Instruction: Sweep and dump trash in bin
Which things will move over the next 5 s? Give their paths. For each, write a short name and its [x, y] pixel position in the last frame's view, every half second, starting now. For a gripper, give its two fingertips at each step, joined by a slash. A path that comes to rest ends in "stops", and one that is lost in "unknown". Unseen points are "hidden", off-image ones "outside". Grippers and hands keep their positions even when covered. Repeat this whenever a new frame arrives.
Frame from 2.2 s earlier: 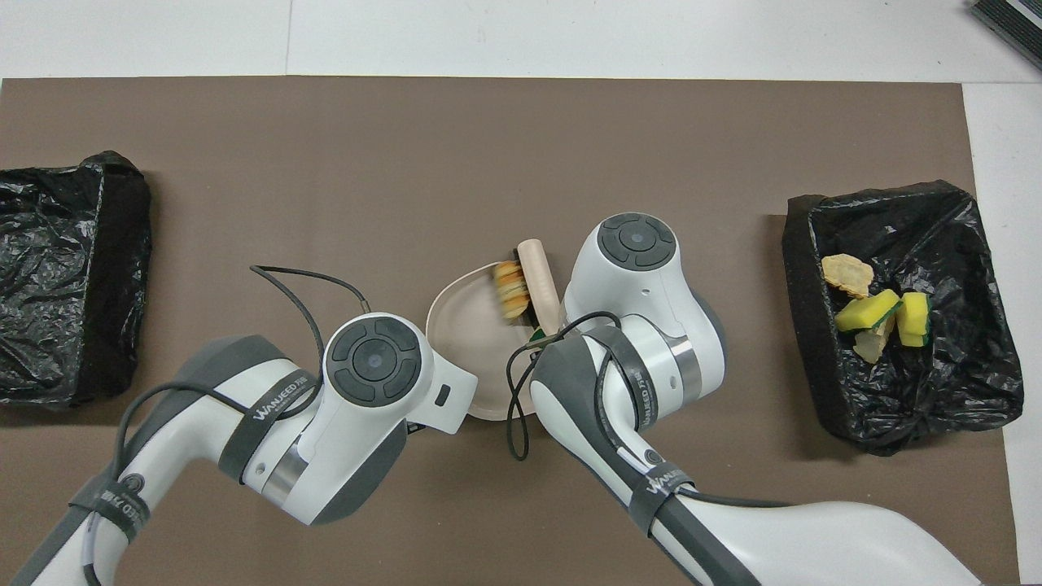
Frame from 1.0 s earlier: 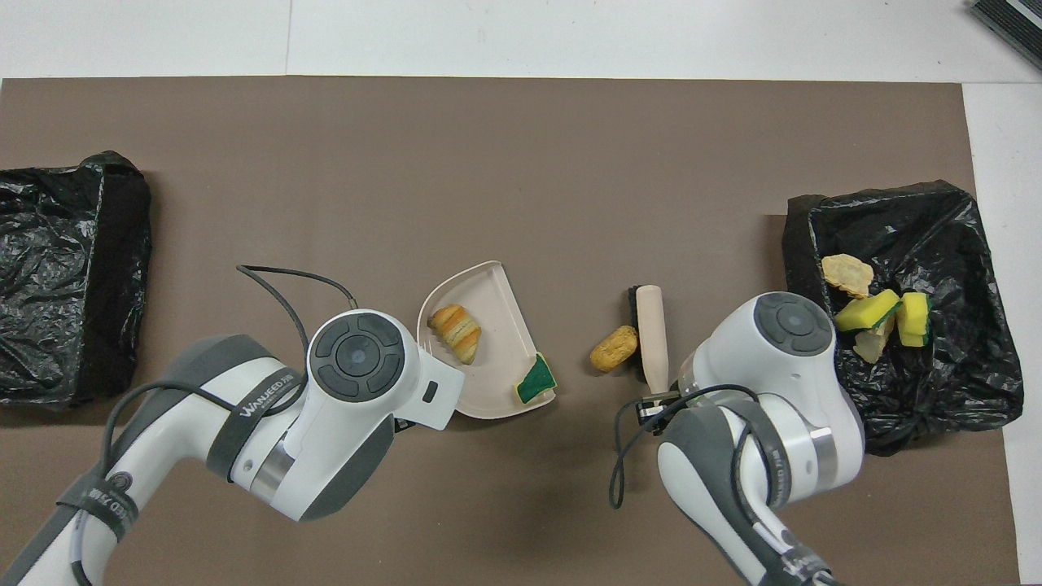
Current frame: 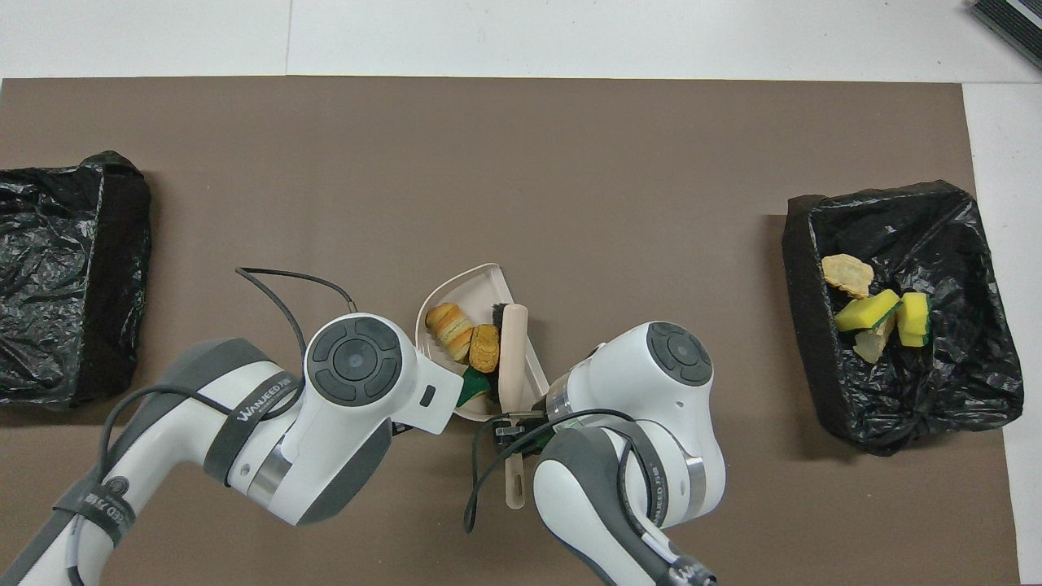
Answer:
beige dustpan: [464, 345] [456, 348] [443, 339] [444, 342] [436, 340] [420, 340] [348, 311] [184, 265] [28, 243] hidden hidden
beige hand brush: [513, 402] [564, 388] [587, 383] [580, 398] [535, 405] [546, 404] [539, 437] [505, 502] [494, 502] stops
striped croissant piece: [449, 329] [454, 329] [445, 316] [446, 319] [439, 318] [421, 315] [351, 286] [191, 239] [20, 217] hidden hidden
green and yellow sponge: [472, 386] [474, 387] [458, 376] [458, 379] [451, 378] [431, 378] [356, 352] [200, 311] [26, 297] hidden hidden
golden brown nugget: [484, 348] [516, 355] [537, 352] [537, 352] [497, 348] [459, 347] [381, 320] [225, 276] [43, 256] hidden hidden
robot's left gripper: [392, 391]/[385, 371] [383, 378]/[379, 357] [366, 357]/[365, 337] [367, 358]/[365, 338] [362, 370]/[360, 350] [349, 365]/[348, 345] [263, 328]/[262, 307] [70, 289]/[68, 264] outside outside outside
robot's right gripper: [519, 449]/[504, 449] [585, 430]/[569, 433] [607, 429]/[590, 432] [594, 441]/[578, 443] [519, 465]/[502, 466] [543, 455]/[526, 456] [564, 489]/[546, 491] [527, 568]/[508, 571] [507, 559]/[490, 561] [527, 529]/[482, 535] [578, 434]/[509, 441]

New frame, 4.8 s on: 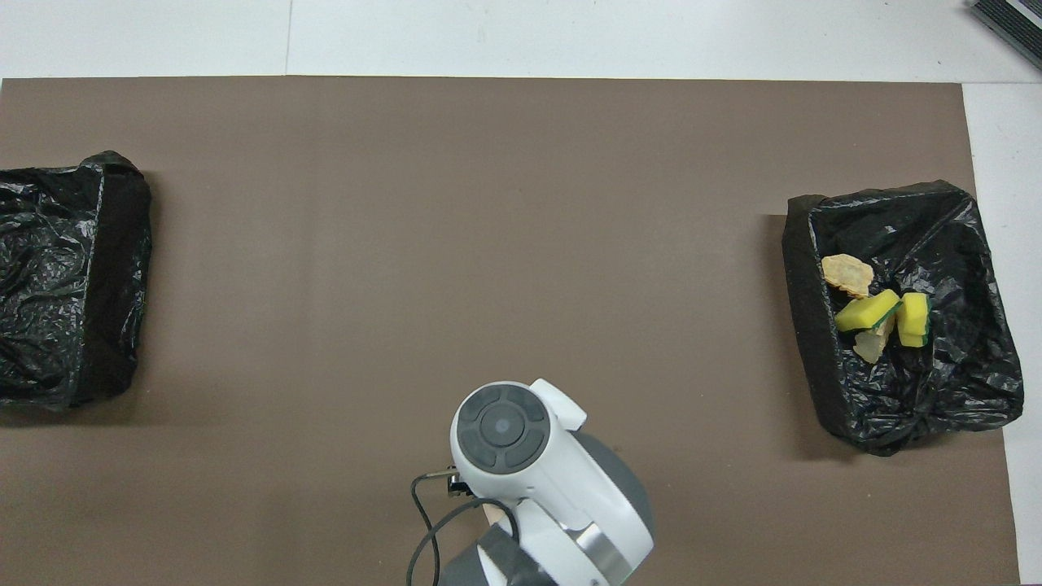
beige dustpan: hidden [2, 277] hidden hidden hidden hidden hidden [112, 234] [249, 224] [374, 215] [429, 221]
robot's left gripper: outside outside outside outside outside outside outside outside [178, 286]/[161, 267] [337, 294]/[314, 286] [431, 289]/[409, 287]
robot's right gripper: [546, 481]/[480, 487] [636, 375]/[566, 383] [766, 301]/[694, 303] [901, 261]/[824, 262] [1018, 262]/[933, 257] [1022, 284]/[938, 275] [1010, 288]/[926, 280] [988, 284]/[903, 280] stops

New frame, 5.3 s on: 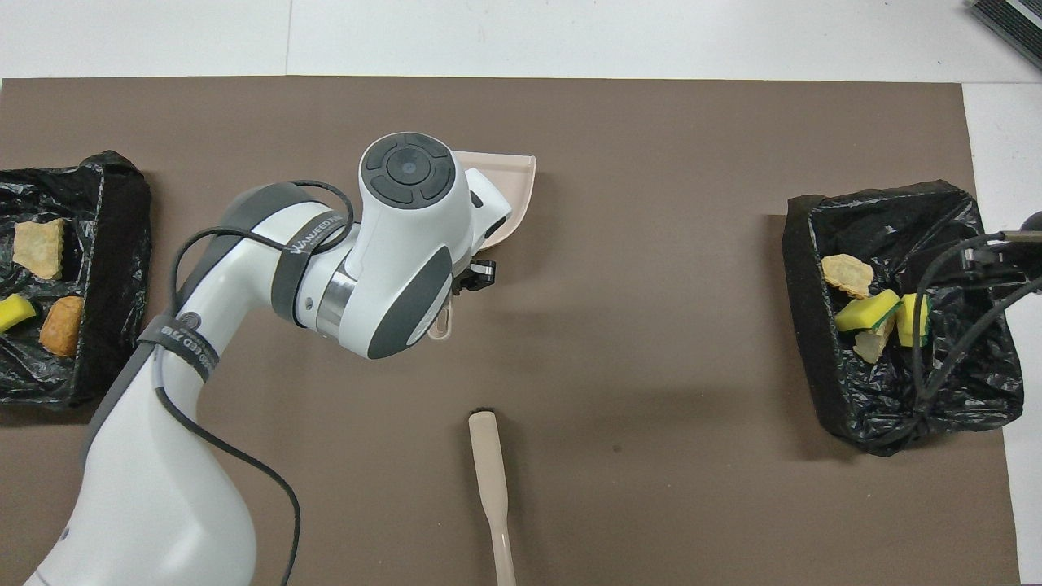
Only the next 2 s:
beige dustpan: [459, 225] [486, 233] stops
robot's left gripper: [466, 284]/[445, 283] [503, 297]/[470, 297] [465, 264]/[401, 268] [311, 284]/[232, 286] [138, 282]/[40, 283]

